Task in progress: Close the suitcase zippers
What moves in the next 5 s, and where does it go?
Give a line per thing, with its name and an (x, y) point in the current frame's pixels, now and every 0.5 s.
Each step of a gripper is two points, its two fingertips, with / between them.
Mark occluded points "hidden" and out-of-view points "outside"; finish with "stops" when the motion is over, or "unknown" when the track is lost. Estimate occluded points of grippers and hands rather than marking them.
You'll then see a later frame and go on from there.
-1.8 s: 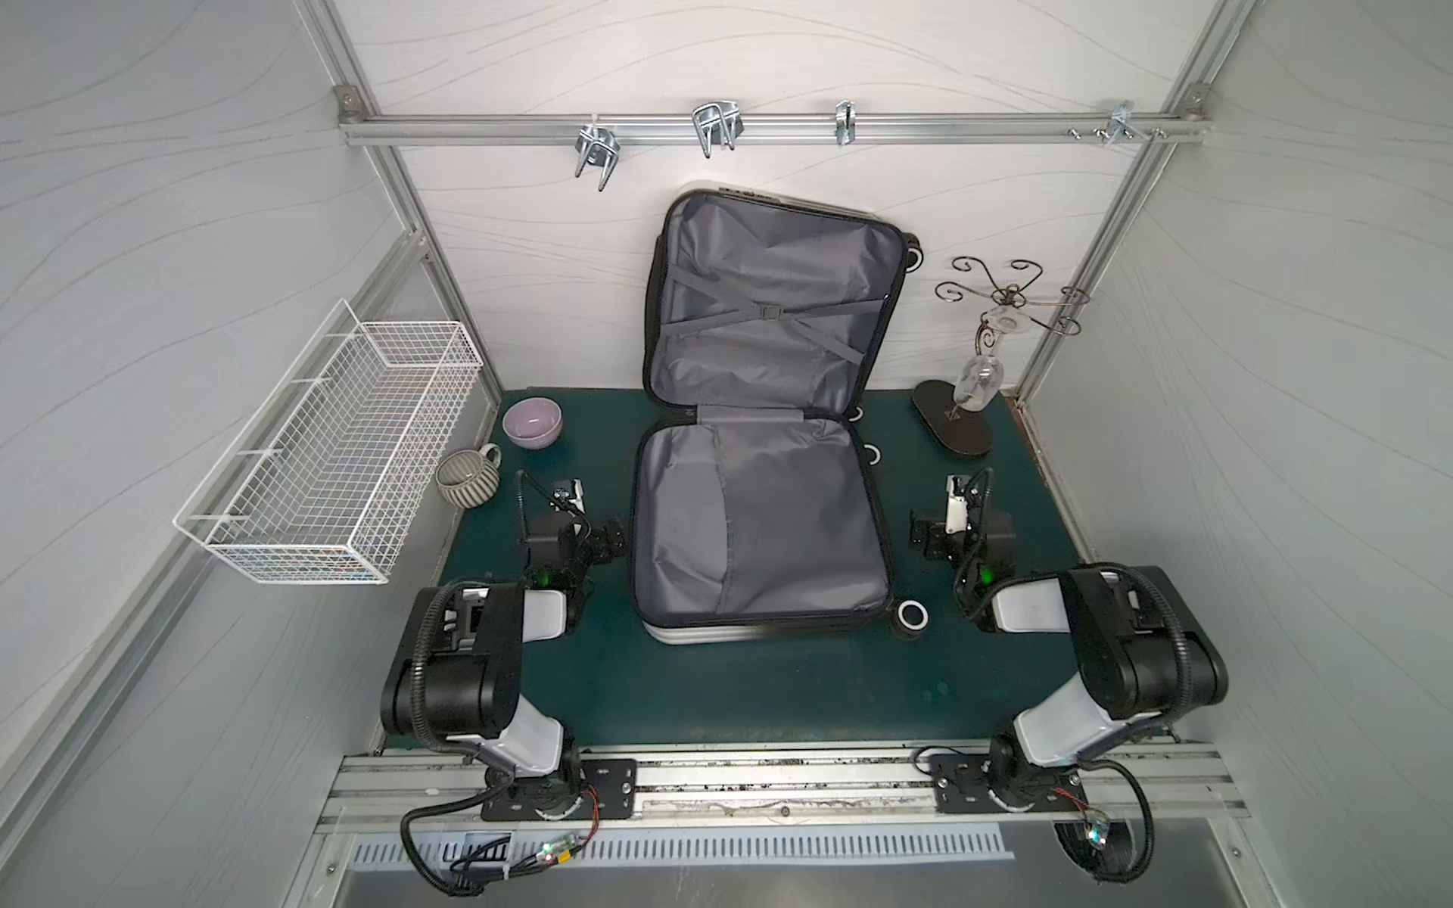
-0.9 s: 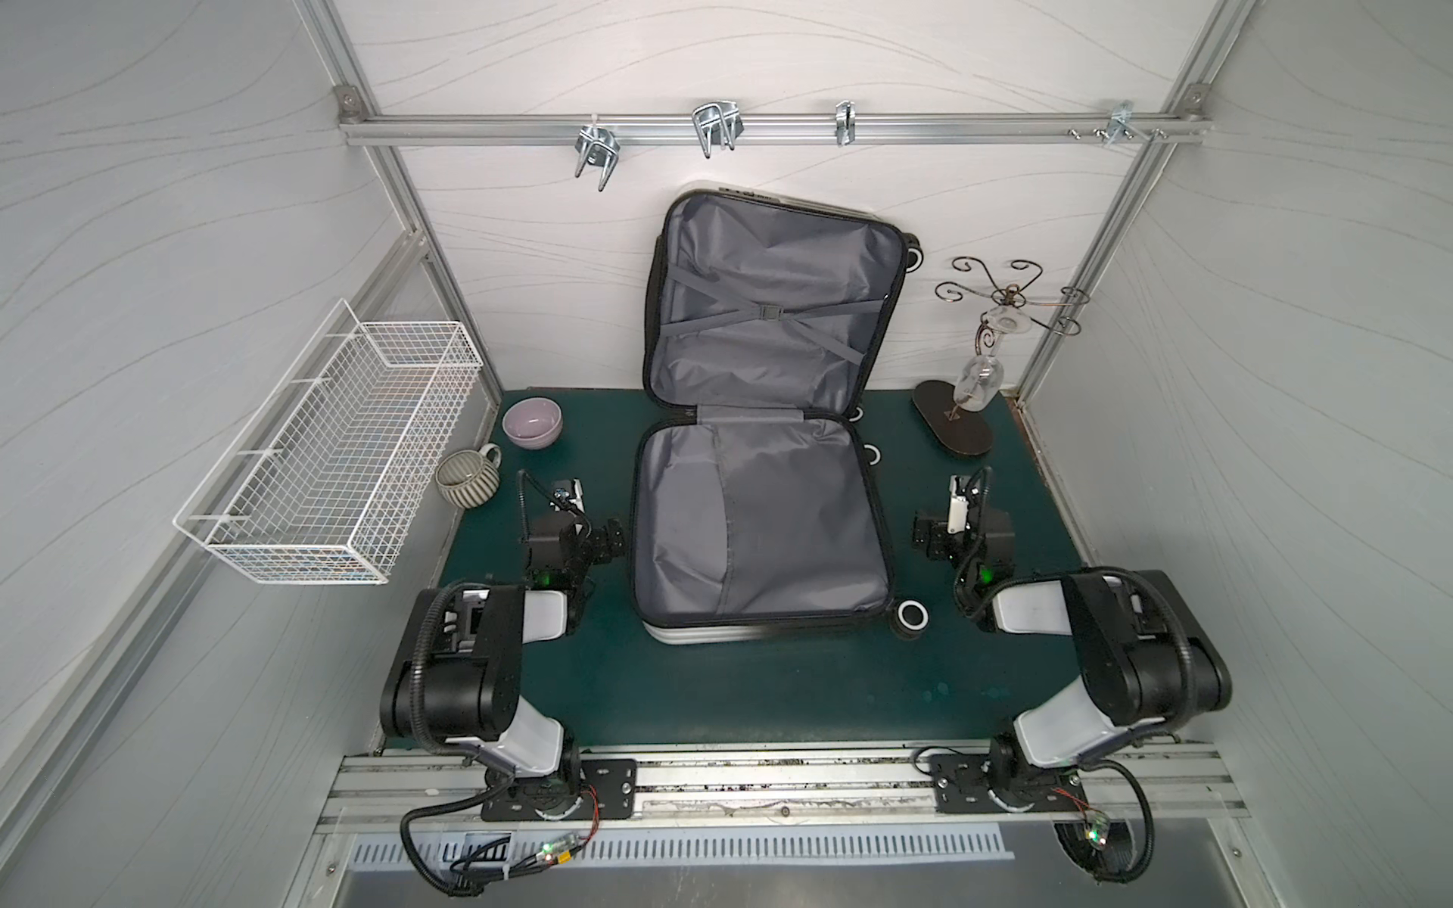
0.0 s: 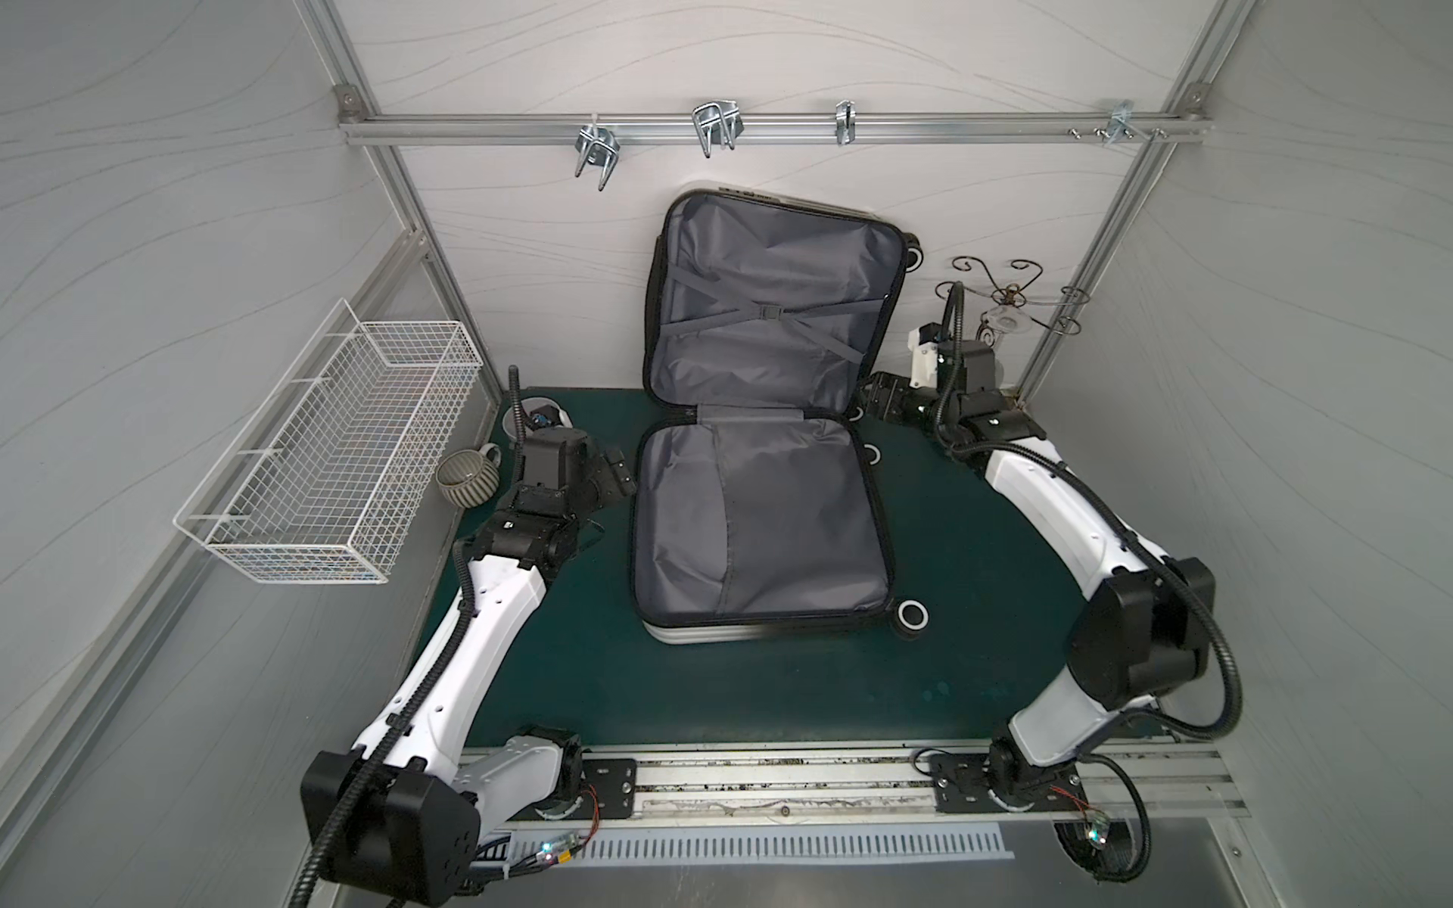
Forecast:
silver and black suitcase: (767, 420) (767, 420) (764, 420) (762, 422) (764, 426) (759, 456) (745, 508) (739, 531) (738, 540) (739, 543) (753, 533)
left gripper: (622, 459)/(633, 490) (631, 479)/(643, 515) (630, 507)/(643, 543) (632, 539)/(646, 571) (638, 556)/(650, 580) (632, 549)/(644, 569) (607, 534)/(619, 555) (561, 513)/(574, 535) (560, 525)/(579, 549) (586, 537)/(606, 564) (597, 481)/(617, 508)
right gripper: (865, 384)/(860, 404) (869, 347)/(865, 365) (869, 340)/(866, 360) (869, 345)/(867, 365) (875, 374)/(871, 393) (888, 443)/(883, 462) (900, 529)/(894, 547) (901, 563)/(900, 583) (907, 559)/(908, 583) (898, 571)/(900, 603) (831, 595)/(843, 623)

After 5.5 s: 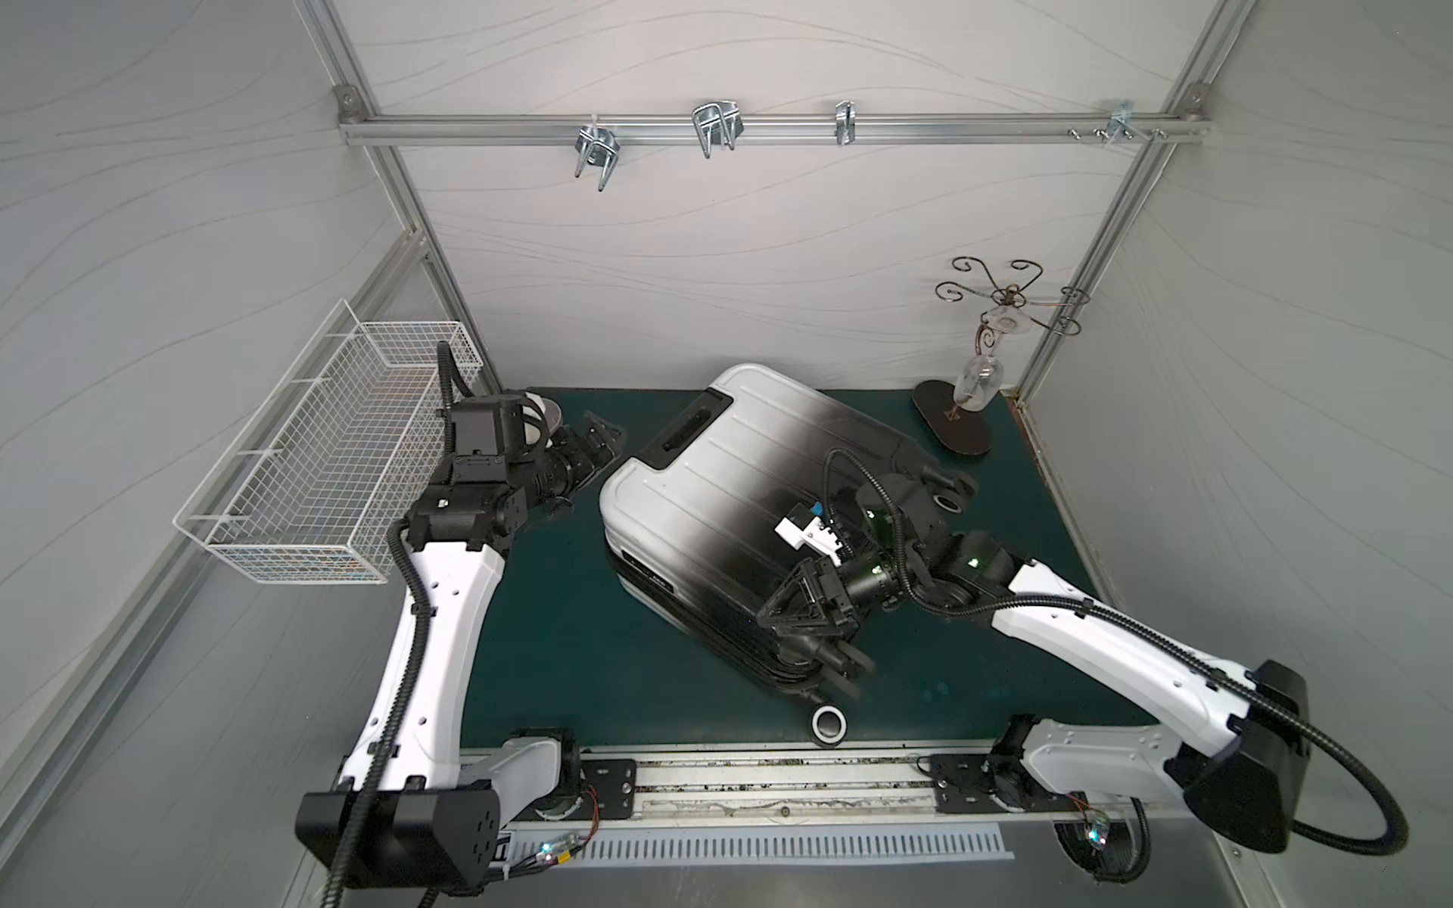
silver and black suitcase: (767, 522) (767, 522) (767, 522) (771, 504) (750, 486) (733, 481) (722, 480) (715, 479) (715, 479) (715, 479) (697, 470)
left gripper: (599, 415)/(622, 440) (605, 532)/(621, 565) (632, 575)/(646, 594) (630, 523)/(642, 539) (633, 424)/(647, 446) (691, 433)/(697, 476) (735, 528)/(730, 583) (793, 594)/(783, 639) (857, 620)/(846, 652) (835, 606)/(824, 637) (791, 579)/(777, 614)
right gripper: (761, 613)/(783, 636) (930, 445)/(925, 478) (921, 411)/(918, 440) (909, 427)/(909, 453) (876, 483)/(879, 509) (865, 527)/(867, 558) (822, 540)/(826, 576) (834, 545)/(842, 574) (892, 553)/(906, 571) (889, 560)/(902, 578) (860, 582)/(874, 603)

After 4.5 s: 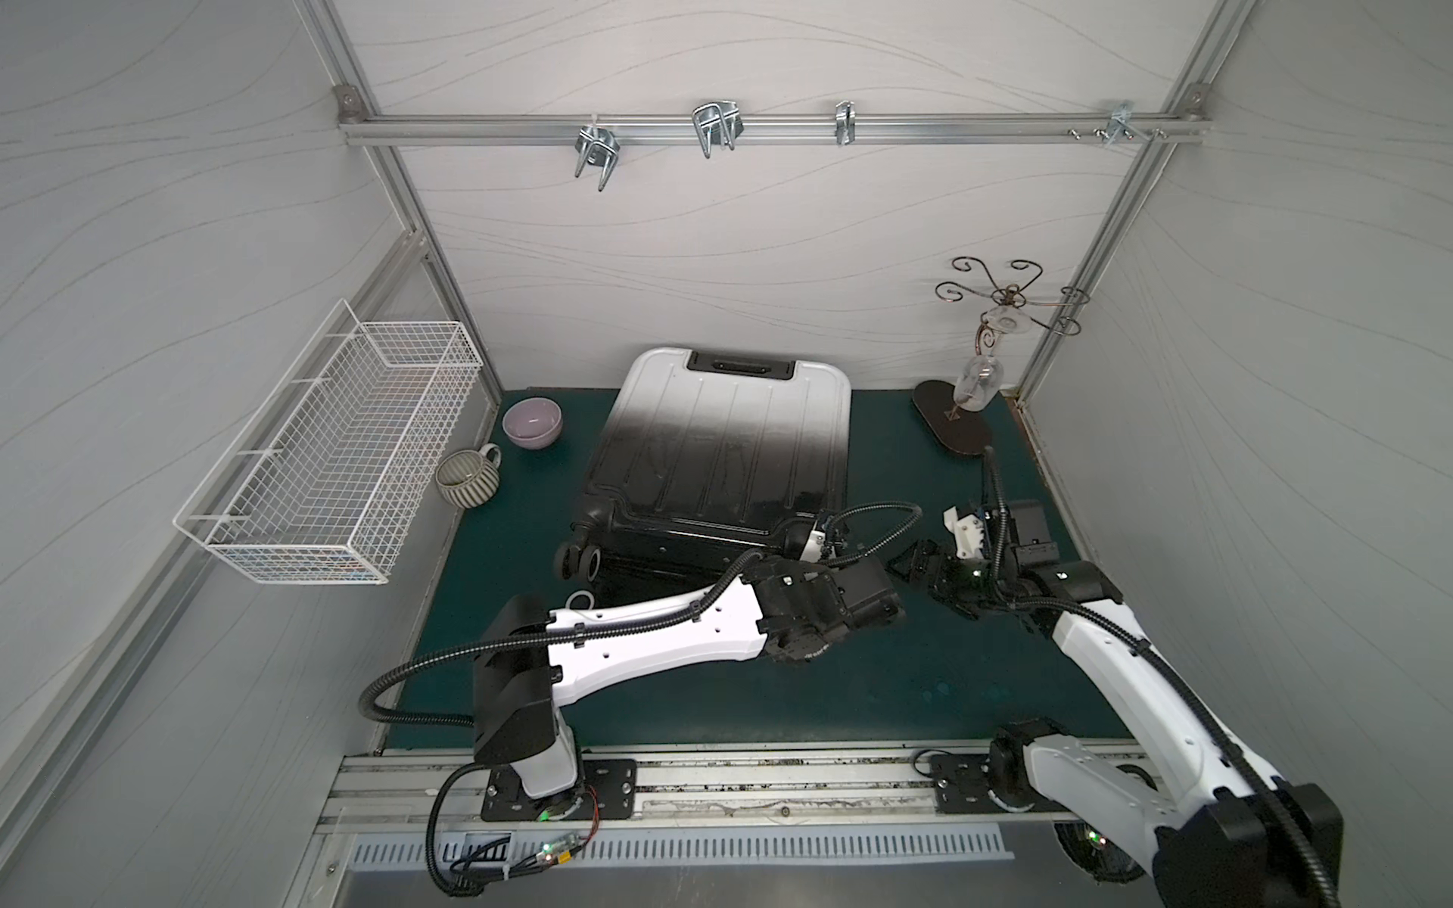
silver and black suitcase: (715, 479) (696, 469) (687, 465) (686, 465) (686, 465) (693, 462) (712, 455) (734, 447) (741, 439) (755, 436) (776, 438)
left gripper: (833, 606)/(822, 638) (788, 577)/(773, 612) (770, 564)/(753, 602) (770, 563)/(751, 602) (771, 562)/(753, 600) (775, 562)/(755, 599) (793, 548)/(771, 583) (833, 522)/(806, 547) (847, 507)/(816, 528) (776, 453)/(759, 492) (696, 438)/(691, 486)
right gripper: (888, 561)/(901, 579) (858, 583)/(872, 605) (820, 573)/(832, 592) (794, 551)/(802, 567) (791, 542)/(798, 558) (795, 554)/(804, 570) (788, 582)/(795, 598) (806, 583)/(811, 604) (810, 572)/(815, 595) (828, 567)/(832, 589) (868, 561)/(872, 584)

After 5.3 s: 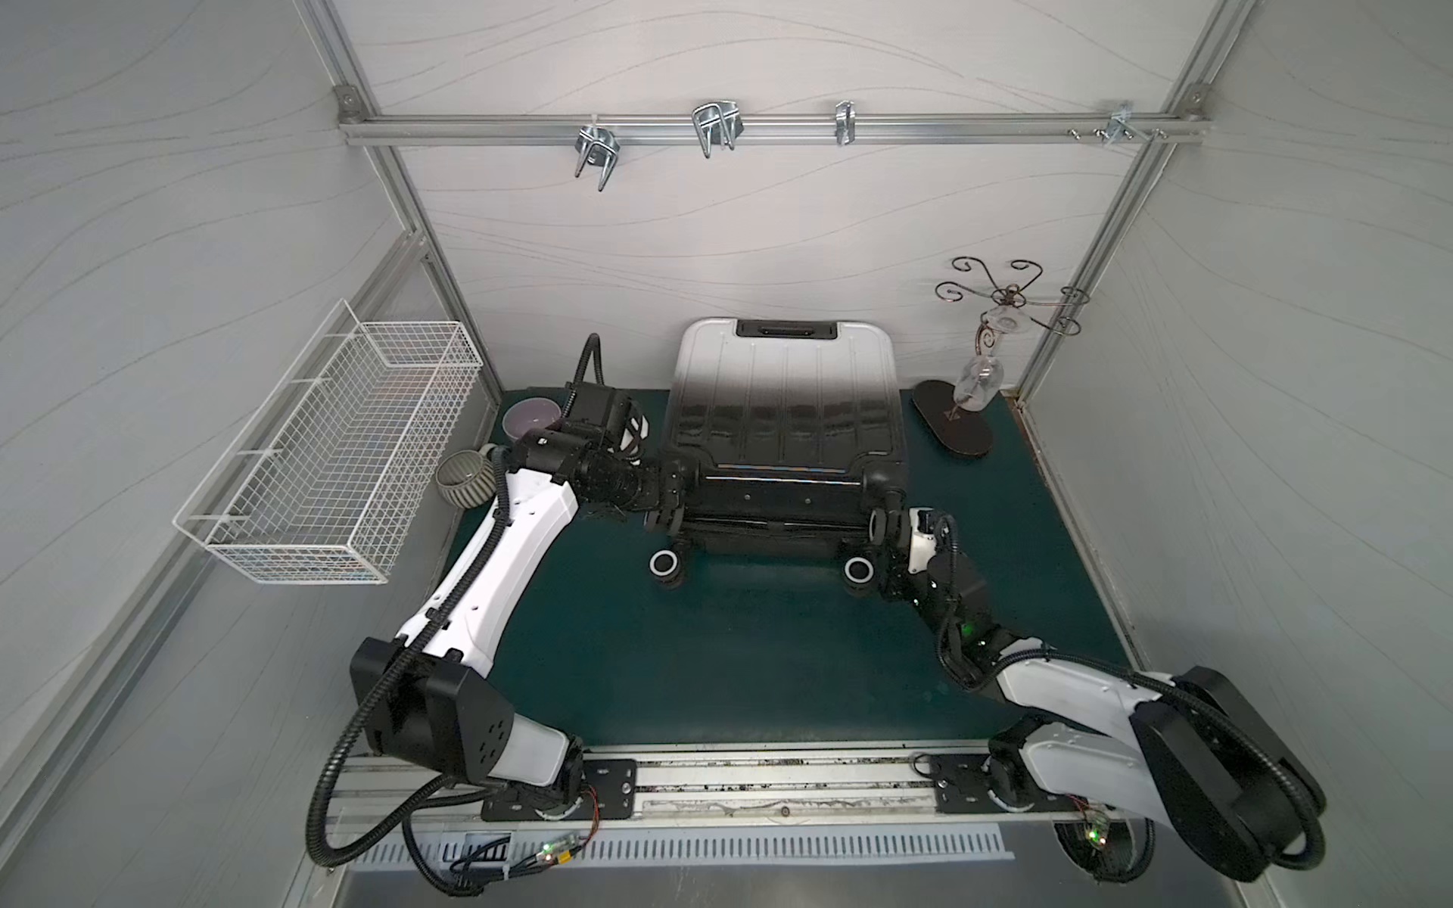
silver and black suitcase: (785, 440) (788, 441) (804, 443) (826, 448) (825, 456) (826, 468) (846, 473) (823, 473) (841, 460) (868, 461) (867, 463)
left gripper: (674, 472)/(670, 515) (695, 472)/(688, 512) (718, 443)/(707, 482) (740, 459)/(729, 499) (735, 479)/(725, 521) (745, 521)/(736, 564) (770, 540)/(759, 578) (769, 562)/(758, 593) (799, 561)/(792, 594) (765, 478)/(762, 518) (734, 407)/(734, 442)
right gripper: (890, 556)/(892, 579) (890, 556)/(893, 579) (883, 560)/(886, 582) (816, 570)/(825, 589) (782, 572)/(792, 591) (773, 592)/(782, 613) (795, 602)/(805, 622) (791, 600)/(801, 620) (826, 592)/(836, 611) (831, 590)/(841, 609) (873, 544)/(881, 570)

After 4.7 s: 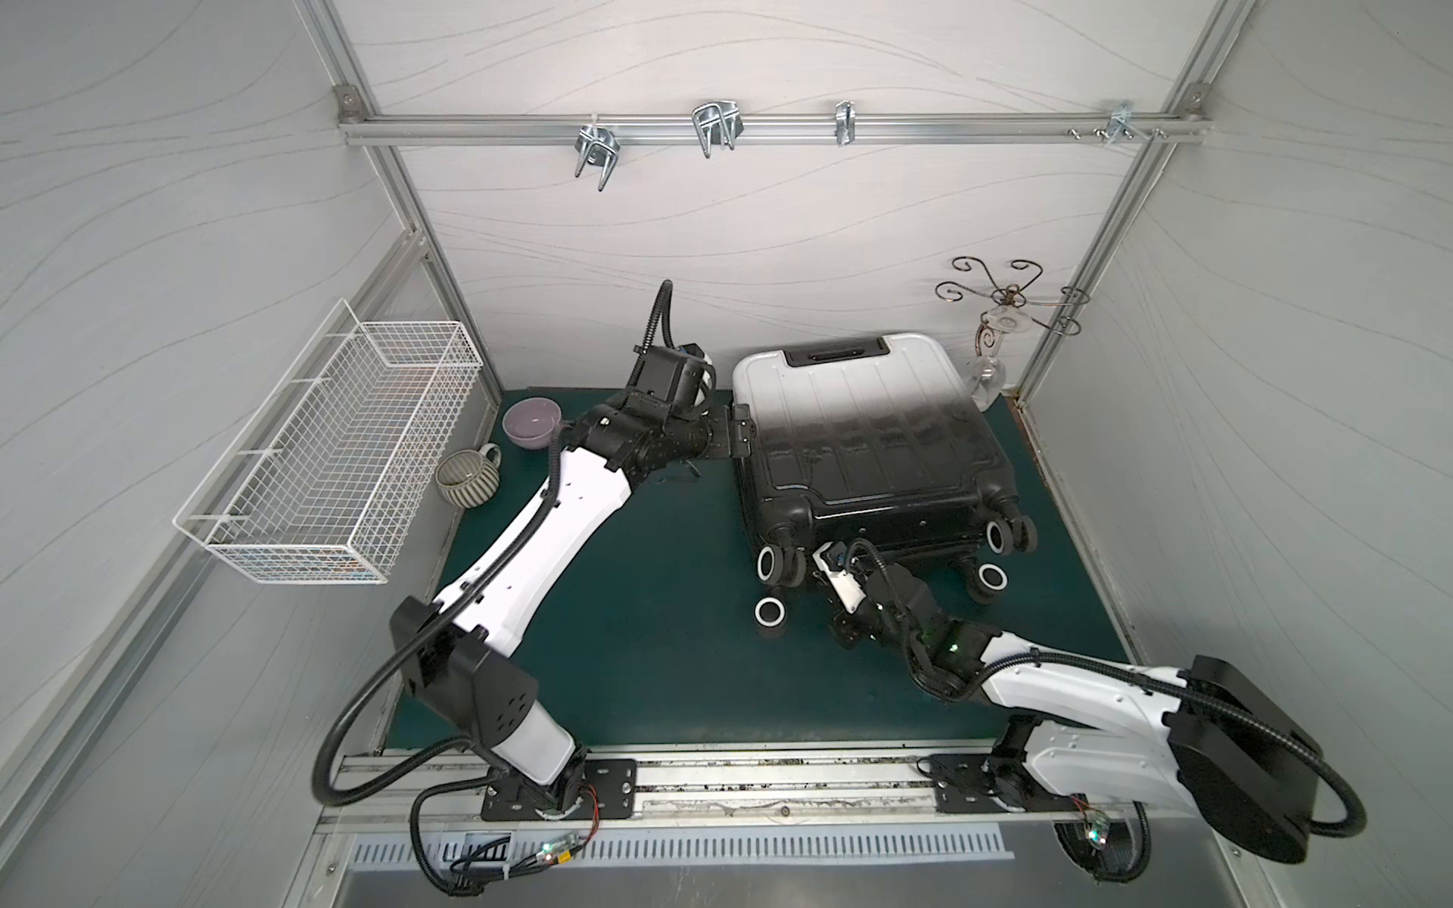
silver and black suitcase: (867, 463) (867, 463) (867, 463) (868, 461) (870, 464) (872, 472) (872, 472) (872, 472) (835, 478) (788, 484) (782, 488)
left gripper: (745, 409)/(745, 452) (726, 406)/(726, 435) (722, 429)/(723, 448) (740, 493)/(745, 509) (808, 569)/(807, 594) (843, 586)/(820, 626) (751, 393)/(754, 421) (751, 371)/(761, 395) (724, 412)/(730, 433) (683, 459)/(686, 477) (678, 440)/(679, 472)
right gripper: (826, 597)/(835, 617) (904, 509)/(911, 538) (959, 428)/(959, 457) (956, 384)/(950, 410) (866, 394)/(871, 424) (790, 406)/(808, 430) (973, 438)/(976, 461) (964, 473)/(968, 499) (914, 464)/(917, 489) (867, 449)/(867, 470) (863, 466)/(866, 488)

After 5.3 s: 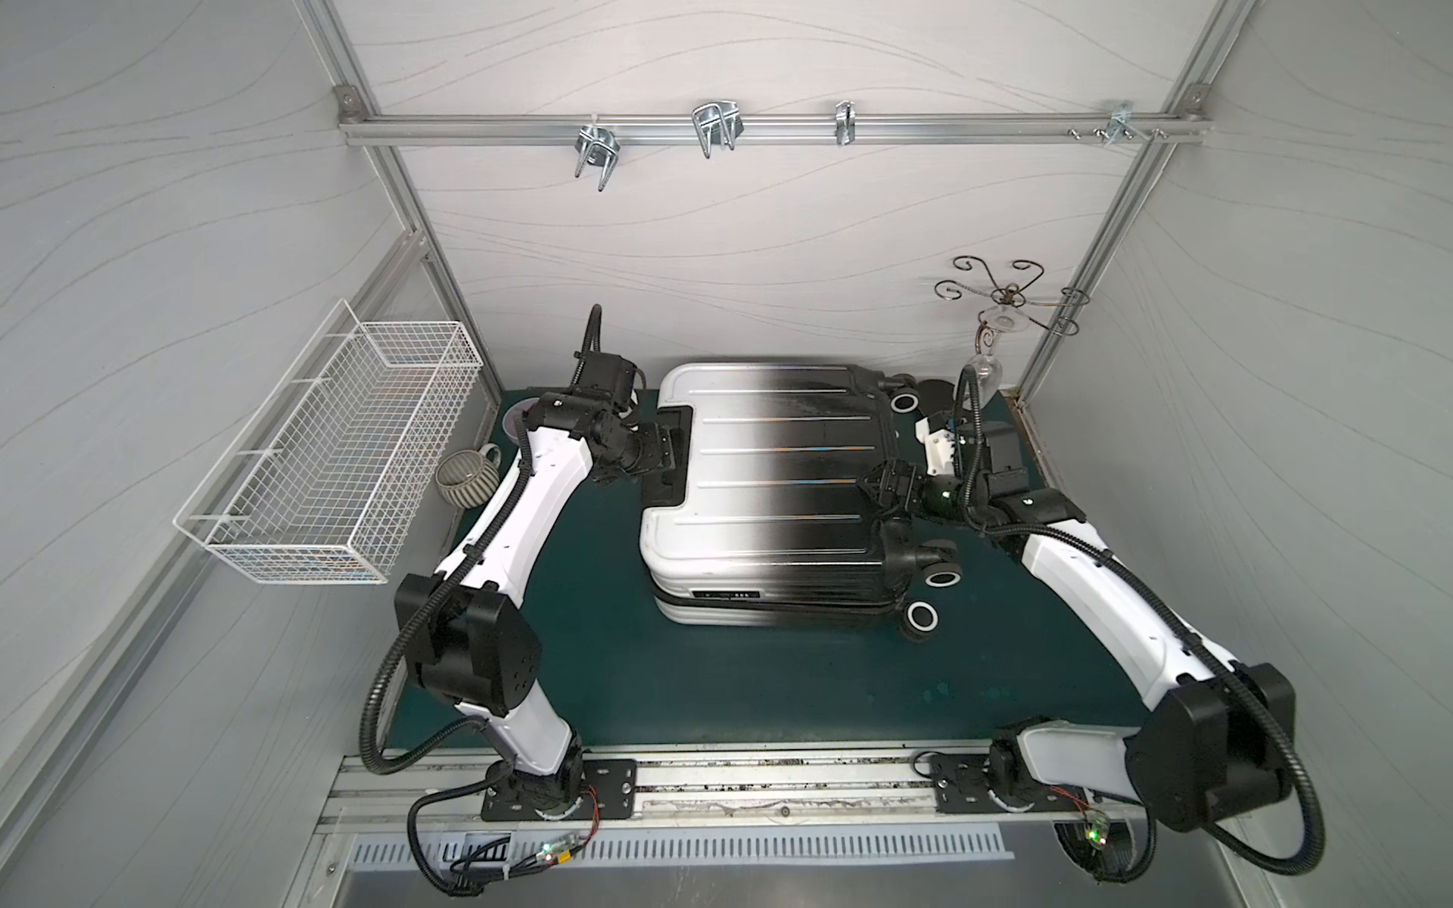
silver and black suitcase: (779, 490) (779, 490) (779, 488) (773, 488) (735, 493) (713, 488) (713, 488) (717, 484) (723, 472) (729, 471) (737, 477)
left gripper: (674, 429)/(674, 470) (674, 429)/(670, 468) (656, 411)/(652, 443) (648, 400)/(643, 431) (688, 401)/(681, 443) (729, 458)/(714, 503) (626, 395)/(620, 435) (627, 396)/(621, 429) (624, 395)/(619, 424) (607, 410)/(607, 441) (585, 438)/(593, 471)
right gripper: (860, 477)/(865, 499) (863, 484)/(867, 506) (913, 504)/(915, 531) (932, 525)/(934, 549) (865, 526)/(867, 553) (848, 521)/(850, 546) (881, 559)/(890, 578) (879, 588)/(888, 608) (866, 592)/(877, 612) (875, 562)/(884, 583) (895, 514)/(899, 536)

